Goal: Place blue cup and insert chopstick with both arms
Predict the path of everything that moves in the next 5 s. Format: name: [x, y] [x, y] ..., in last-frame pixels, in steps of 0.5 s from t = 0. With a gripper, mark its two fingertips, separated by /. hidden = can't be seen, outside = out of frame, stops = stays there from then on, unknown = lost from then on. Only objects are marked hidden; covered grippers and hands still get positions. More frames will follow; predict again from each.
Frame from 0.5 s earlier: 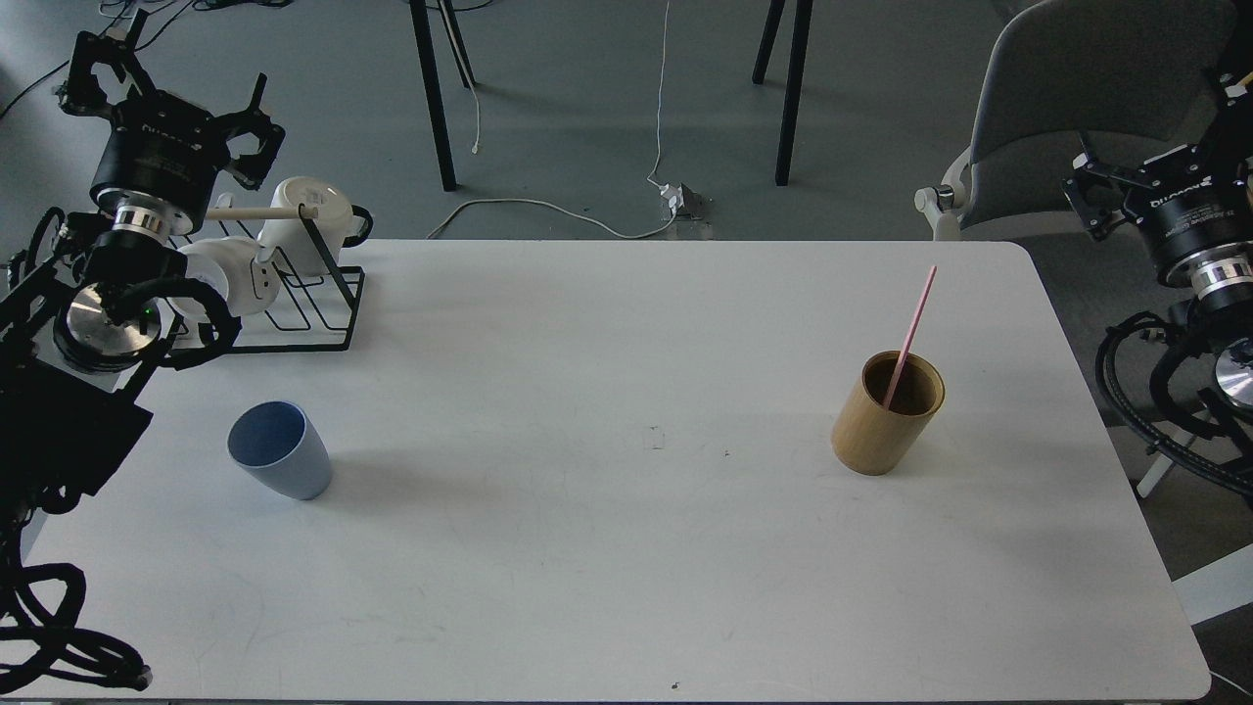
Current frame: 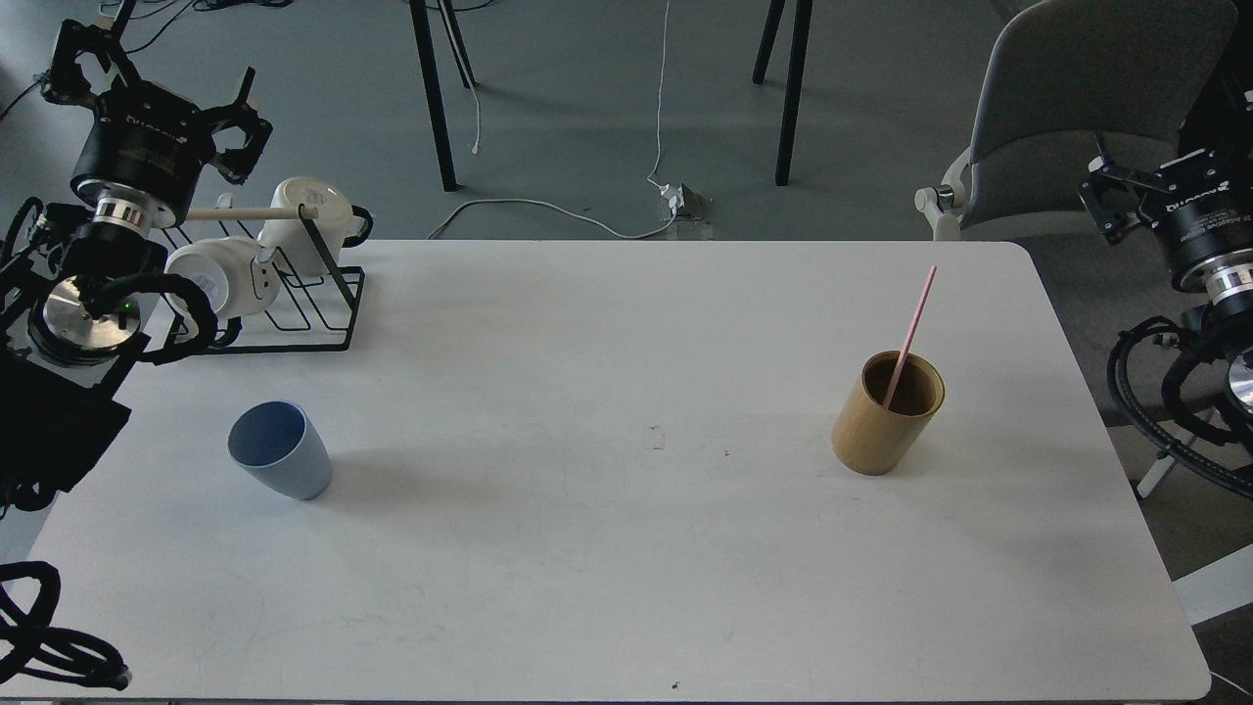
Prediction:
blue cup: [280, 450] [280, 450] [280, 450] [280, 450] [282, 450] [300, 455] [435, 419] [661, 361] [665, 420] [663, 477] [655, 474]
robot's left gripper: [155, 13]/[259, 76] outside/[280, 65] [339, 224]/[284, 234] [320, 386]/[255, 356] [252, 439]/[198, 418] [267, 432]/[255, 428] [322, 353]/[321, 352] [632, 295]/[631, 292] [688, 419]/[687, 415] [648, 434]/[645, 427] [637, 433]/[633, 423]
robot's right gripper: [1224, 77]/[1111, 127] [1237, 73]/[1121, 121] [1246, 61]/[1128, 106] outside/[1136, 109] outside/[1153, 126] outside/[1145, 126] outside/[1161, 125] outside/[1227, 39] outside outside outside

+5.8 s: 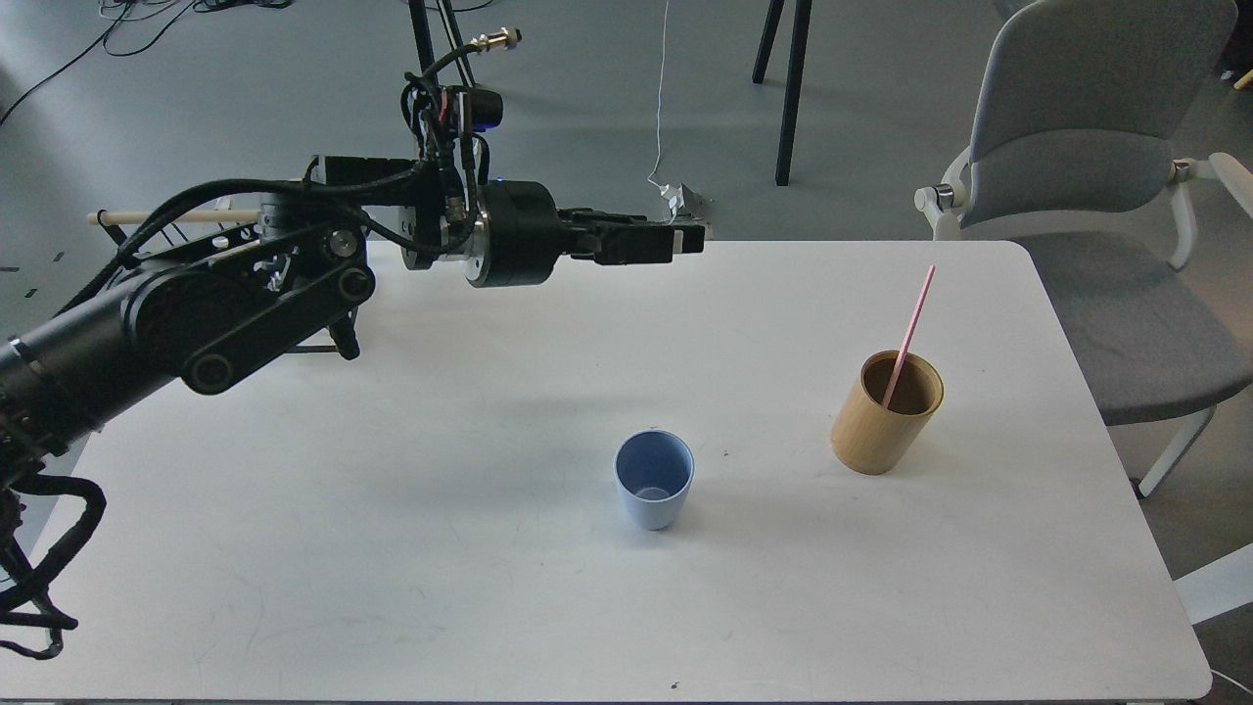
pink chopstick: [903, 358] [903, 358] [903, 358] [903, 358] [903, 358] [904, 357] [915, 339] [873, 219] [733, 291] [644, 394] [647, 424]
robot's left gripper: [690, 233]/[630, 226] outside/[509, 21] outside/[366, 18] outside/[364, 13] outside/[368, 26] outside/[366, 33] outside/[364, 32] outside/[360, 31] outside/[361, 25] stops
robot's right gripper: outside outside/[1170, 97] [951, 166]/[1006, 195] [924, 313]/[985, 306] [898, 335]/[945, 327] [906, 324]/[910, 323] [910, 304]/[911, 304] [918, 139]/[919, 138] [669, 256]/[669, 256] [632, 353]/[639, 351] [634, 359]/[663, 350]

